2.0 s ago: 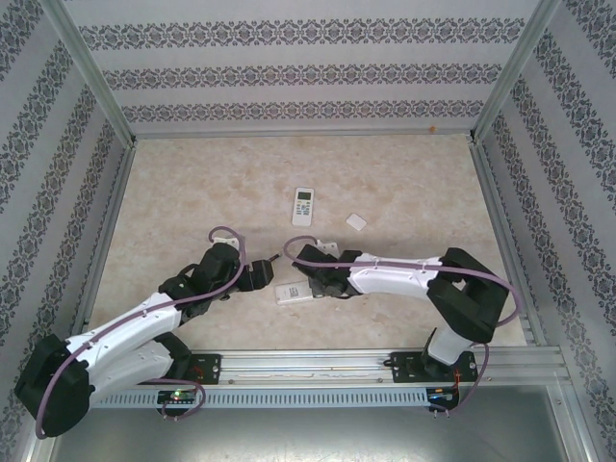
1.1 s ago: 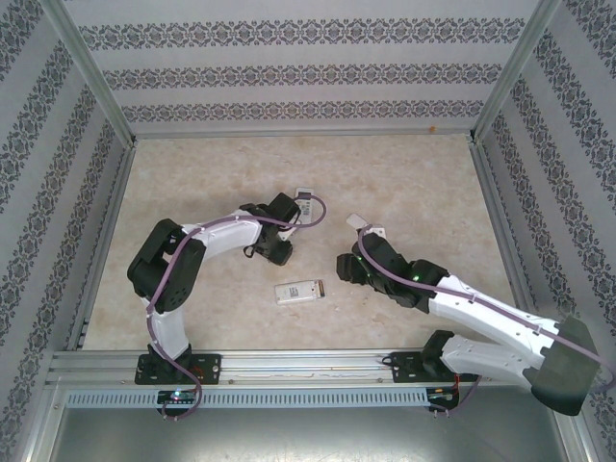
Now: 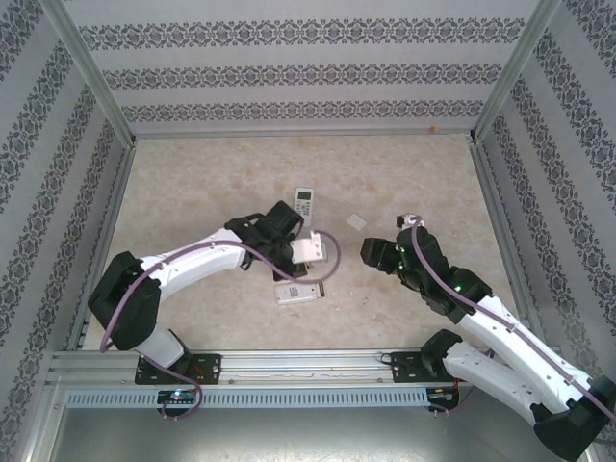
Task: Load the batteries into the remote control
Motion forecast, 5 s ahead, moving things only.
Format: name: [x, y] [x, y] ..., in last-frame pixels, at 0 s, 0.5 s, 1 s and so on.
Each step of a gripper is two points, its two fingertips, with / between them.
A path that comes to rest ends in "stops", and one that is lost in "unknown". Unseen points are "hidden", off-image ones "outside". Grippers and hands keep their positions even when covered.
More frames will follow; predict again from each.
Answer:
robot's left gripper: [304, 265]/[305, 270] [343, 304]/[341, 306] [351, 294]/[341, 304] [283, 207]/[308, 236] [250, 263]/[278, 264] [248, 269]/[276, 267] [248, 270]/[276, 266] [247, 269]/[275, 265] [252, 277]/[277, 272] [262, 291]/[280, 288] [262, 292]/[277, 289]
robot's right gripper: [366, 244]/[389, 248] [398, 241]/[423, 249] [400, 243]/[427, 252] [366, 262]/[389, 263] [343, 300]/[356, 296] [344, 299]/[347, 298] [325, 287]/[327, 286] [316, 293]/[322, 292] stops

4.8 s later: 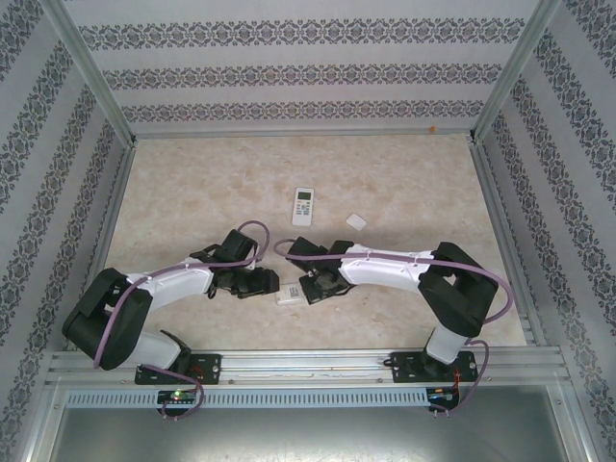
robot's left gripper: [262, 292]/[277, 289] [262, 292]/[277, 289] [262, 292]/[277, 289] [262, 292]/[277, 289] [262, 292]/[277, 289] [262, 290]/[280, 288] [255, 278]/[280, 278] [246, 266]/[274, 273] [244, 267]/[271, 275] [243, 265]/[271, 273] [241, 260]/[269, 267]
robot's right gripper: [317, 292]/[319, 292] [314, 288]/[319, 286] [317, 295]/[322, 293] [317, 292]/[320, 291] [316, 289]/[321, 287] [322, 286]/[325, 285] [329, 243]/[351, 238] [348, 209]/[378, 219] [348, 218]/[371, 227] [349, 217]/[367, 222] [324, 215]/[335, 204]

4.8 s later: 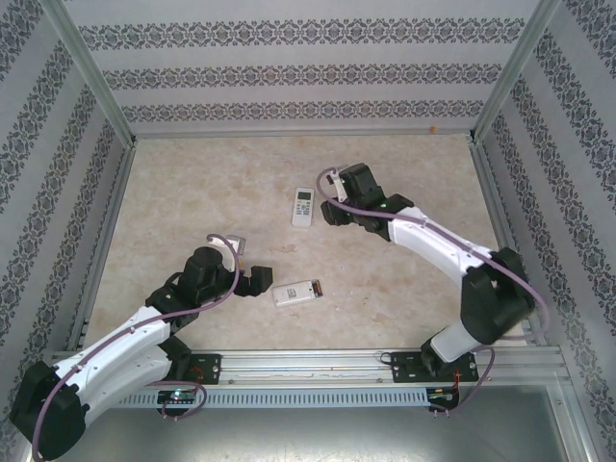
robot's left gripper: [243, 262]/[271, 270] [241, 259]/[268, 267] [241, 263]/[269, 270] [241, 262]/[269, 269] [241, 261]/[268, 268] [241, 262]/[269, 268] [255, 288]/[279, 292] [261, 302]/[286, 304] stops
robot's right gripper: [329, 208]/[345, 202] [319, 254]/[320, 237] [323, 292]/[314, 279] [319, 296]/[309, 283] [319, 297]/[309, 282] [316, 298]/[304, 276] [309, 280]/[326, 265] [315, 281]/[332, 277] [314, 281]/[331, 279] [311, 280]/[320, 279] [311, 283]/[321, 284]

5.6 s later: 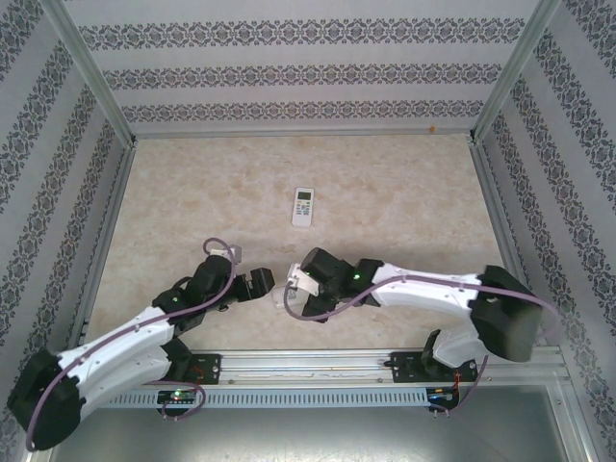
white remote control: [297, 295] [296, 294] [295, 294] [277, 275] [271, 264] [269, 254] [268, 241] [269, 225] [270, 209] stops
robot's left gripper: [247, 282]/[271, 277] [242, 284]/[265, 278] [244, 285]/[267, 278] [252, 280]/[264, 268] [261, 275]/[267, 269] [269, 261]/[270, 259] [244, 224]/[247, 224] [260, 212]/[262, 212] [271, 205]/[281, 206] [239, 187]/[273, 188] [174, 235]/[210, 234]
robot's right gripper: [308, 307]/[318, 277] [310, 308]/[311, 279] [304, 305]/[307, 289] [281, 295]/[291, 284] [276, 290]/[286, 280] [274, 285]/[290, 273] [295, 257]/[321, 248] [320, 260]/[347, 259] [339, 265]/[366, 265] [402, 222]/[435, 232] [400, 218]/[433, 220]

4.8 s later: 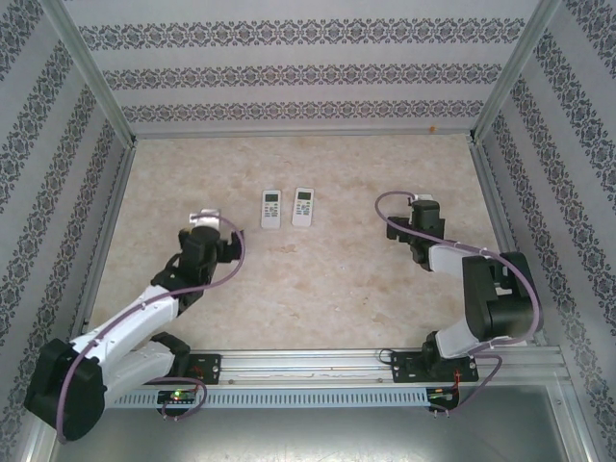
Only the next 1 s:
robot's left gripper: [198, 229]/[235, 230] [168, 234]/[202, 232] [180, 219]/[213, 218]
robot's right gripper: [397, 221]/[429, 223] [399, 210]/[432, 211] [399, 209]/[432, 209]

